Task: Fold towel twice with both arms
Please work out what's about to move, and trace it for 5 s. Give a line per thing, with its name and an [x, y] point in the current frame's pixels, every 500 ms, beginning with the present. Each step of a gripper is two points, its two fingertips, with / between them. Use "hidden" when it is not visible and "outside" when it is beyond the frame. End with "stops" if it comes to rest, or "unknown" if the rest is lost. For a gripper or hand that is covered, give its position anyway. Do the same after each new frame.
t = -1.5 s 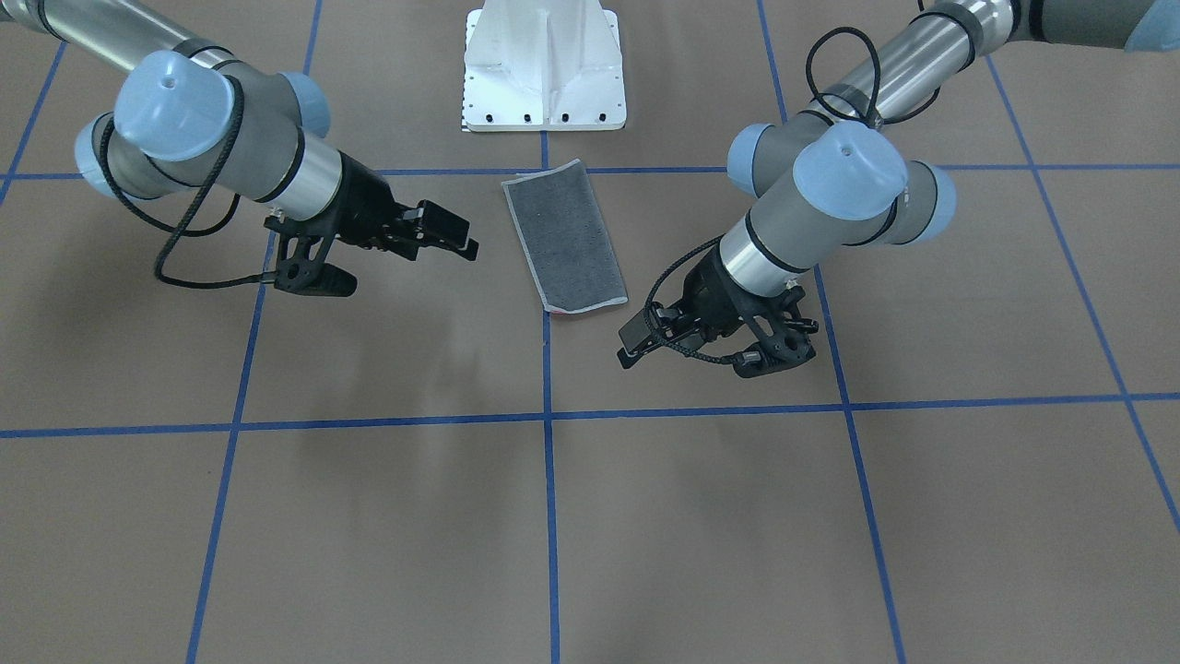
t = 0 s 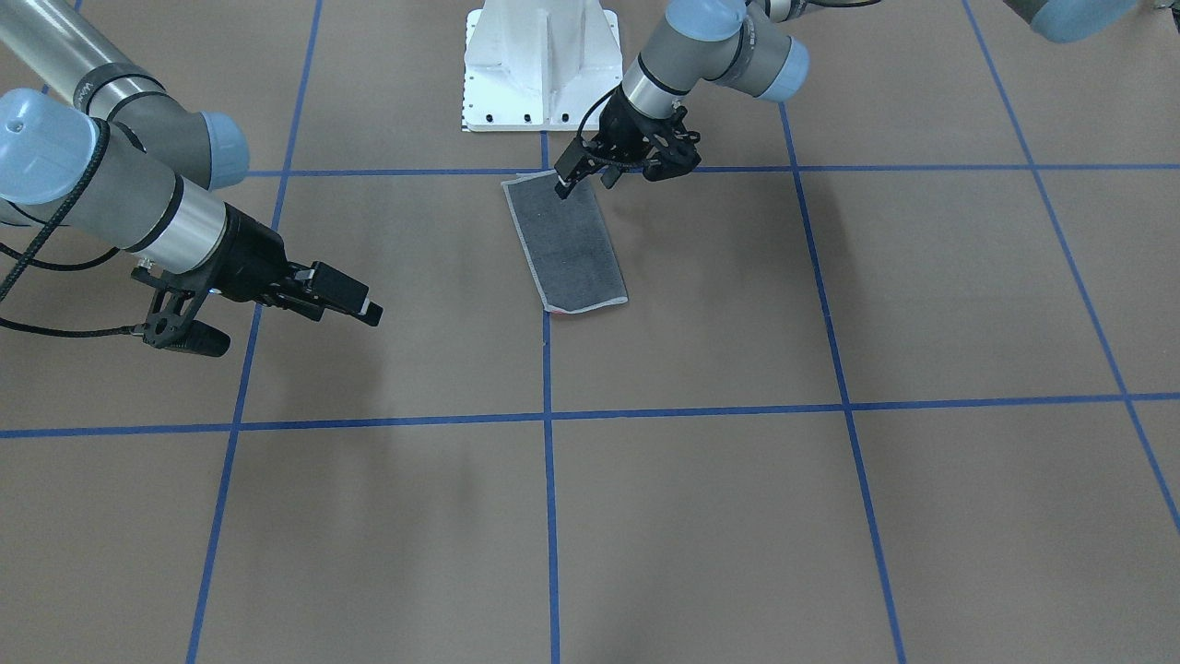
gray towel: [564, 238] [564, 238] [564, 238] [564, 238] [564, 238] [564, 238] [564, 238] [564, 239] [572, 255] [577, 276] [580, 290]
robot's left gripper: [600, 187]/[558, 195] [593, 168]/[551, 175] [586, 162]/[548, 168] [584, 164]/[549, 170] [581, 166]/[550, 172] [577, 170]/[552, 174] [574, 173]/[556, 177] [563, 173]/[561, 173] [569, 189]/[568, 190] [578, 218]/[577, 218] [567, 233]/[567, 233]

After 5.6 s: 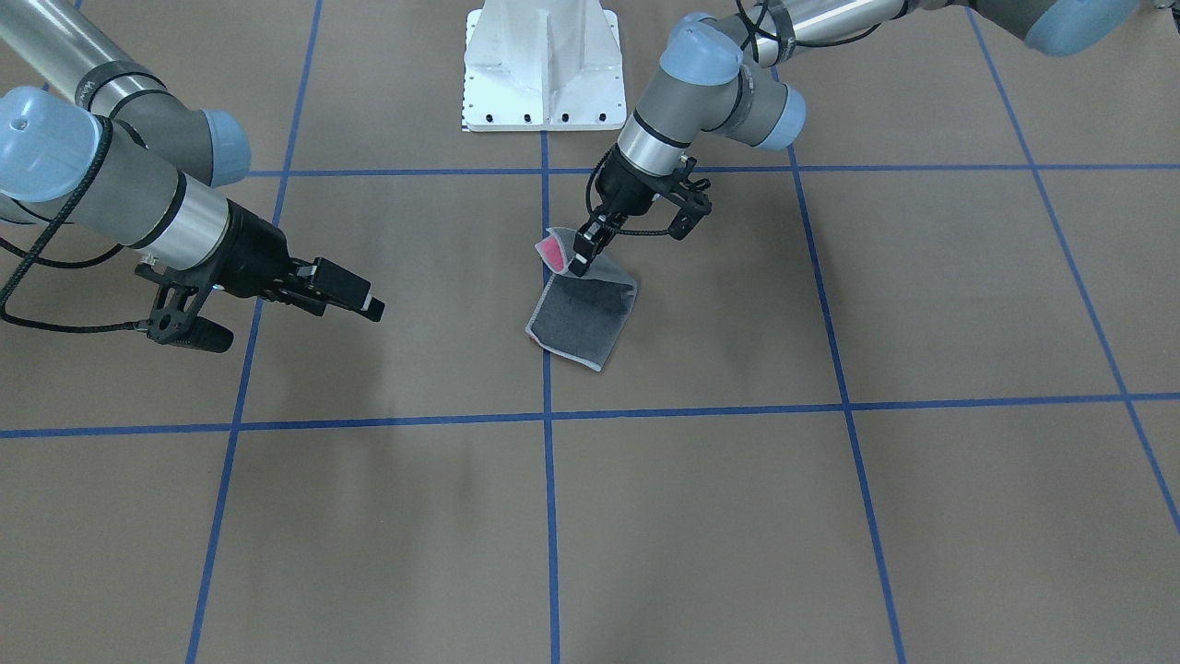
gray towel: [583, 304] [580, 307] [578, 310] [579, 315] [583, 321] [585, 327] [586, 335] [586, 342] stops
robot's left gripper: [574, 274]/[573, 274] [574, 301]/[574, 302] [570, 312]/[570, 312] [577, 322]/[577, 322] [586, 334]/[586, 334] [594, 347]/[594, 348] [582, 361]/[582, 361] [578, 369]/[578, 370] [575, 373]/[575, 375] [562, 370]/[559, 395] [559, 369]/[555, 406]

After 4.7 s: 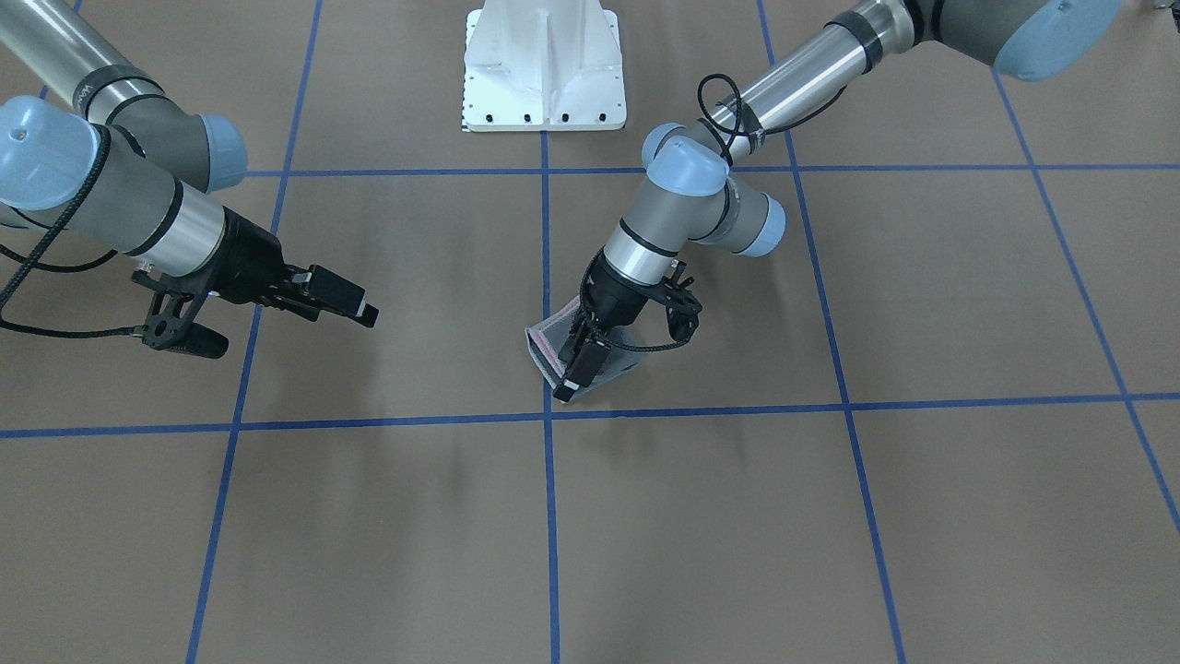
robot's left gripper: [560, 368]/[556, 399] [563, 374]/[559, 412] [576, 385]/[573, 424] [586, 394]/[584, 434] [597, 417]/[598, 462] [676, 448]/[670, 505] [862, 444]/[821, 479] [1092, 414]/[1019, 419] outside/[1128, 362] outside outside
robot's right gripper: [374, 320]/[322, 315] [374, 320]/[322, 315] [374, 321]/[322, 316] [374, 321]/[322, 316] [374, 321]/[322, 316] [352, 337]/[296, 339] [283, 406]/[222, 404] [182, 428]/[107, 428] outside outside outside

